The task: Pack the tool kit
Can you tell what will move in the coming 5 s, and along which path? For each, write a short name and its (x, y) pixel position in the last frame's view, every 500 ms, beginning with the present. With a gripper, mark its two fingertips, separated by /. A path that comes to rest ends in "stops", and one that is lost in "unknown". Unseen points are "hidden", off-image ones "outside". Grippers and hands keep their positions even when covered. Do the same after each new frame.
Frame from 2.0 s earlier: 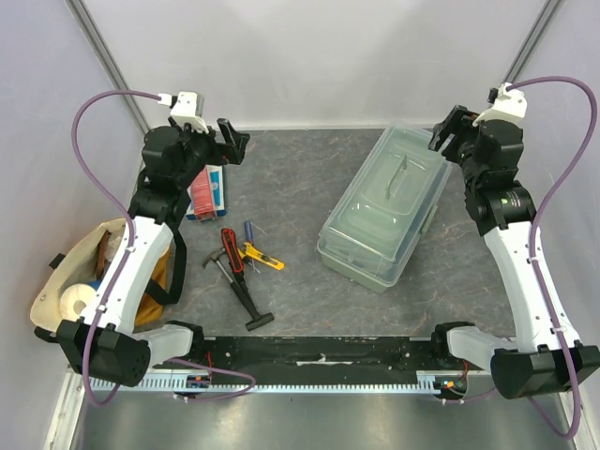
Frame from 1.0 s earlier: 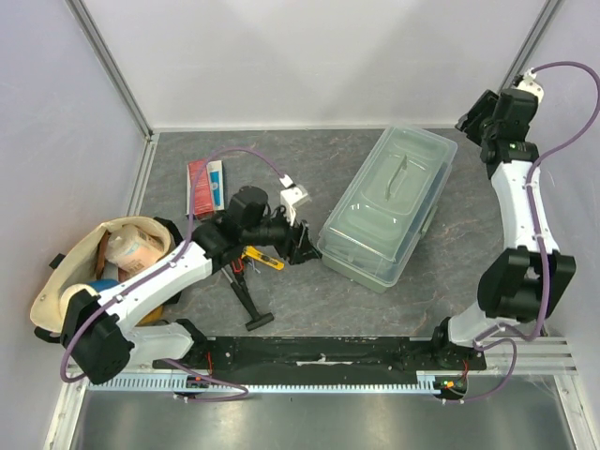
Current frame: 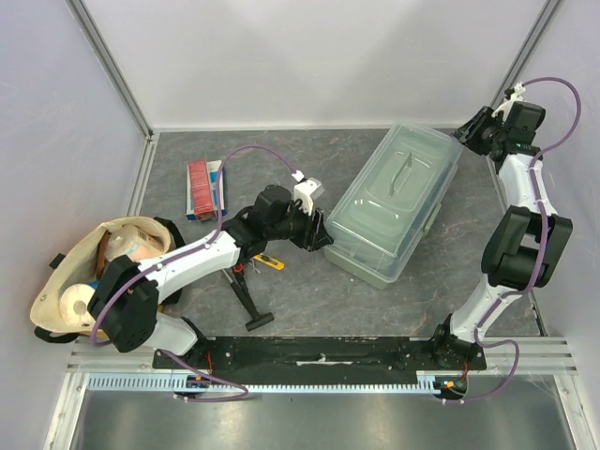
green toolbox with clear lid: (392, 204) (366, 187) (354, 184) (353, 184) (354, 184) (354, 186) (346, 183) (336, 180) (327, 181) (317, 179) (307, 179)
robot's left gripper: (321, 231)/(331, 237) (301, 218)/(313, 223) (278, 199)/(294, 204) (282, 173)/(296, 174) (303, 185)/(311, 183) (310, 191)/(316, 189) (311, 190)/(318, 187) (301, 160)/(311, 154) (296, 149)/(306, 143) (291, 146)/(301, 140) (286, 141)/(296, 136)
robot's right gripper: (452, 135)/(458, 139) (416, 116)/(423, 119) (415, 109)/(431, 125) (416, 164)/(431, 183) (405, 188)/(411, 207) (399, 186)/(397, 204) (386, 174)/(381, 193) (376, 174)/(373, 191) (368, 173)/(365, 191) (359, 168)/(358, 183) (347, 178)/(348, 188)

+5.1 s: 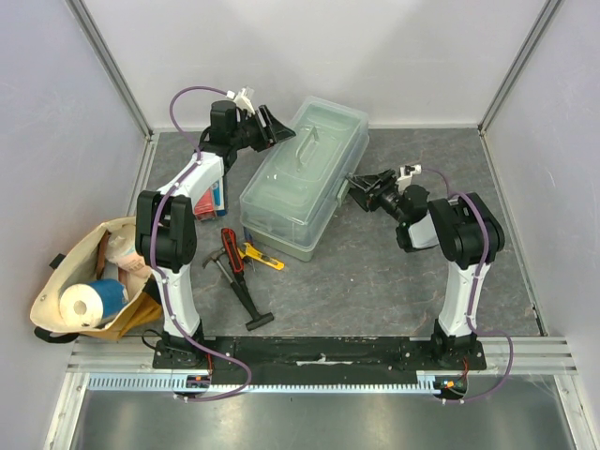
green toolbox with clear lid: (305, 179) (302, 180) (302, 180) (298, 185) (295, 186) (297, 172) stops
robot's left gripper: (285, 141)/(296, 135) (285, 141)/(296, 136) (285, 141)/(296, 136) (272, 160)/(290, 151) (267, 167)/(281, 156) (270, 152)/(284, 139) (271, 153)/(284, 140) (272, 152)/(285, 140) (272, 150)/(287, 140) stops
robot's right gripper: (346, 179)/(347, 189) (342, 184)/(345, 193) (344, 184)/(347, 191) (337, 190)/(341, 203) (336, 177)/(337, 191) (338, 156)/(340, 171) (338, 168)/(338, 184) (337, 174)/(337, 184) (336, 174)/(337, 184) (337, 174)/(340, 183) (339, 164)/(340, 166)

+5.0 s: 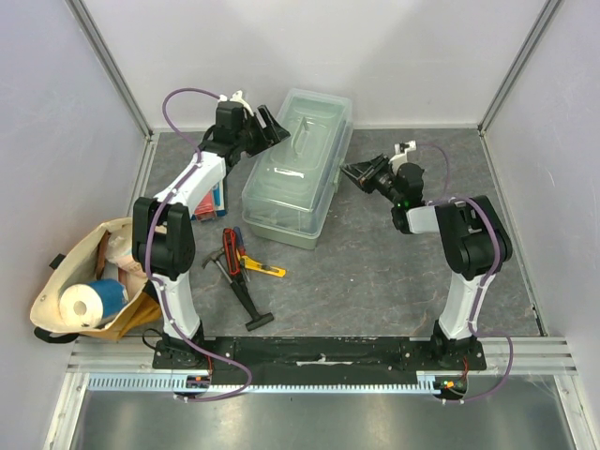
green toolbox with clear lid: (297, 170) (300, 171) (310, 173) (317, 177) (321, 179) (320, 179) (320, 179) (315, 173) (311, 171) stops
robot's left gripper: (273, 147)/(290, 137) (274, 147)/(292, 138) (281, 150)/(299, 141) (292, 155)/(308, 148) (293, 156)/(309, 148) (294, 156)/(309, 148) (294, 155)/(309, 147) (290, 150)/(304, 141) (288, 147)/(302, 139) (285, 146)/(300, 137) (283, 144)/(298, 136)
robot's right gripper: (341, 168)/(341, 170) (335, 155)/(342, 165) (343, 157)/(353, 168) (362, 165)/(373, 177) (367, 188)/(375, 203) (367, 186)/(366, 205) (363, 172)/(359, 192) (356, 170)/(354, 184) (351, 172)/(351, 183) (350, 170)/(352, 181) (352, 169)/(353, 170)

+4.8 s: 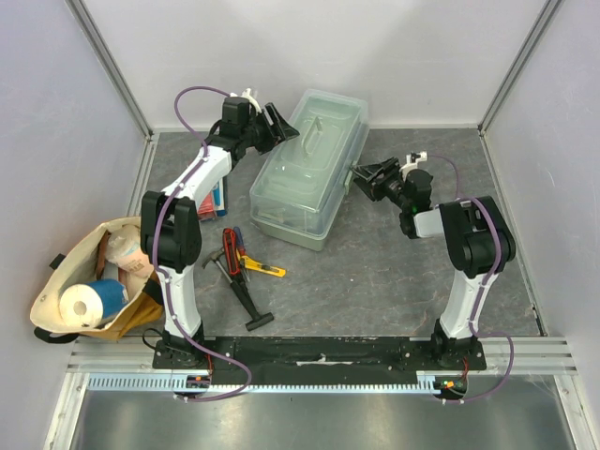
robot's right gripper: (350, 169)/(354, 179) (349, 167)/(357, 179) (346, 174)/(349, 191) (344, 169)/(343, 185) (340, 174)/(340, 184) (341, 173)/(343, 184) (341, 171)/(346, 182) (343, 170)/(347, 181) (353, 173)/(355, 190) (379, 175)/(392, 194) (356, 178)/(375, 193)

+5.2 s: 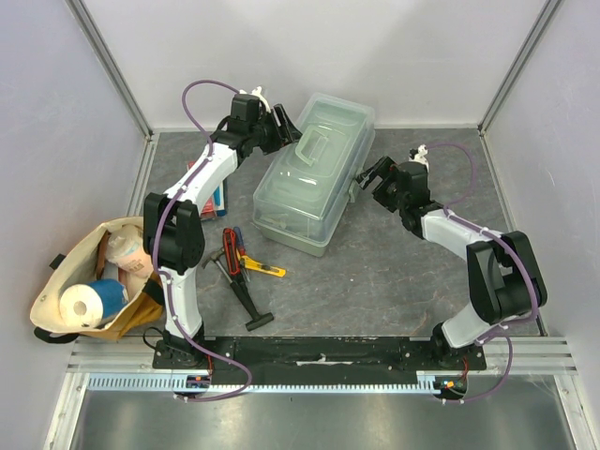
green toolbox with clear lid: (314, 174) (314, 174) (314, 174) (314, 174) (314, 174) (315, 176) (316, 177) (316, 179) (323, 182) (334, 186) (341, 187)
robot's left gripper: (288, 146)/(303, 139) (288, 146)/(303, 139) (288, 146)/(303, 139) (289, 146)/(303, 140) (289, 146)/(303, 140) (289, 146)/(303, 140) (293, 148)/(307, 142) (283, 152)/(300, 146) (287, 151)/(304, 148) (303, 159)/(319, 160) (311, 162)/(327, 164)
robot's right gripper: (356, 179)/(375, 193) (359, 172)/(376, 188) (367, 200)/(373, 210) (355, 195)/(355, 200) (352, 195)/(352, 202) (357, 198)/(365, 209) (360, 190)/(378, 197) (381, 180)/(403, 191) (359, 160)/(380, 167) (330, 150)/(343, 158) (325, 150)/(335, 157)

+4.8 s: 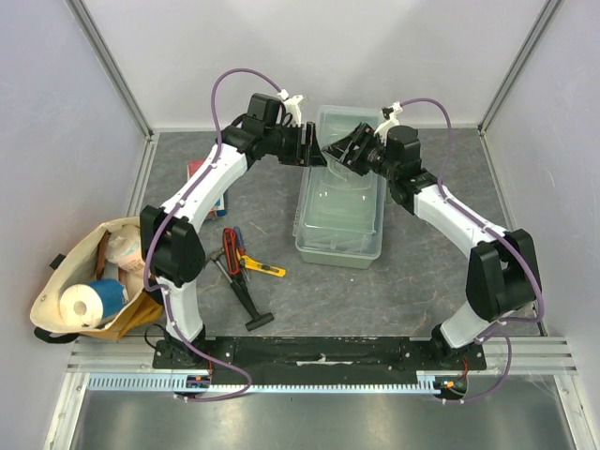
green toolbox with clear lid: (340, 188) (343, 185) (345, 182) (348, 180) (348, 180) (348, 180) (344, 183) (339, 180) (331, 172) (325, 169) (322, 168)
robot's left gripper: (311, 162)/(326, 164) (310, 162)/(326, 163) (295, 158)/(312, 155) (291, 156)/(306, 151) (323, 150)/(330, 149) (328, 157)/(334, 156) (334, 158)/(334, 158) (323, 147)/(323, 147) (300, 133)/(300, 133) (294, 131)/(294, 131) (280, 124)/(280, 124)
robot's right gripper: (324, 150)/(336, 157) (328, 150)/(333, 154) (330, 154)/(330, 154) (332, 145)/(332, 145) (331, 146)/(331, 146) (331, 144)/(331, 144) (333, 135)/(341, 143) (390, 118)/(405, 128) (391, 194)/(400, 199) (360, 213)/(371, 218) (366, 208)/(366, 208)

